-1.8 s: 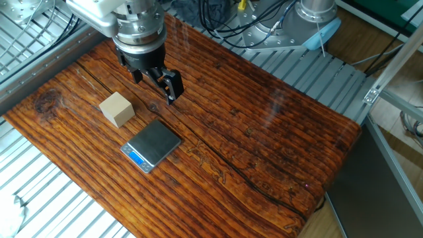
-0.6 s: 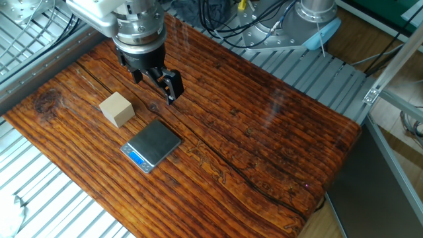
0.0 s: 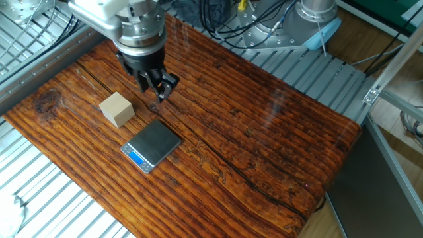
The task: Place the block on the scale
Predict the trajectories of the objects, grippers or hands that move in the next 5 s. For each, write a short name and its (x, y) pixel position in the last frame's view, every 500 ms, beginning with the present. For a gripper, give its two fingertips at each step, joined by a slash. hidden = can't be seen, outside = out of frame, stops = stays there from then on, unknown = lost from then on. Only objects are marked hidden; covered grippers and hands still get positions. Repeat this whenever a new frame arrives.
gripper: (154, 93)/(153, 93) (154, 96)/(154, 95) (154, 89)/(154, 89) (150, 85)/(150, 85) (145, 80)/(143, 79) (148, 80)/(133, 69) (155, 81)/(129, 64) (154, 79)/(128, 62) (146, 76)/(118, 58) (141, 76)/(118, 61) (137, 76)/(115, 61)

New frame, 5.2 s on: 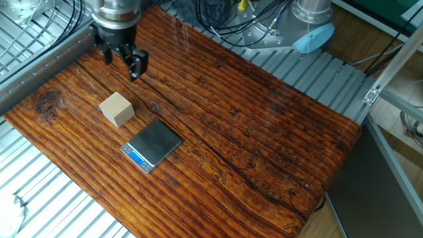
gripper: (133, 78)/(111, 63) (119, 78)/(98, 65) (120, 79)/(99, 68) (119, 91)/(99, 80) (117, 93)/(98, 83) (114, 90)/(96, 80) (114, 100)/(96, 89) (118, 109)/(103, 97) (121, 115)/(106, 103) (122, 112)/(107, 100) (122, 108)/(106, 95)

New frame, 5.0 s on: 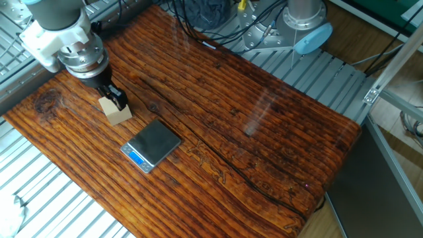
gripper: (122, 108)/(106, 96) (121, 107)/(106, 94) (121, 110)/(108, 95) (120, 111)/(109, 96) (117, 108)/(106, 94) (117, 112)/(107, 98) (115, 112)/(106, 98) (117, 115)/(102, 96) (117, 120)/(102, 102) (119, 121)/(105, 103) (119, 123)/(106, 107)

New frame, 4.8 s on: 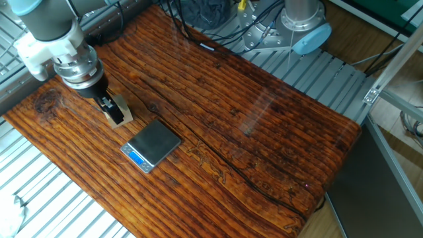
tan wooden block: (116, 112) (118, 113) (121, 115) (123, 117) (127, 120) (133, 123) (141, 127) (143, 131) (143, 136) (144, 140) (146, 140)
gripper: (119, 122)/(105, 105) (120, 124)/(107, 110) (122, 124)/(114, 116) (121, 122)/(120, 120) (124, 124)/(124, 124) (130, 127)/(130, 127) (139, 131)/(139, 131) (140, 135)/(140, 135) (141, 142)/(140, 141) (143, 149)/(137, 141) (147, 150)/(138, 138)

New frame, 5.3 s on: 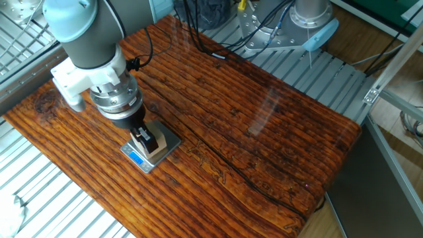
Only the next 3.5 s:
gripper: (150, 150)/(139, 136) (151, 150)/(137, 134) (151, 150)/(135, 132) (143, 144)/(126, 128) (132, 135)/(122, 126) (126, 131)/(120, 126) (123, 129)/(117, 124) (124, 129)/(117, 123)

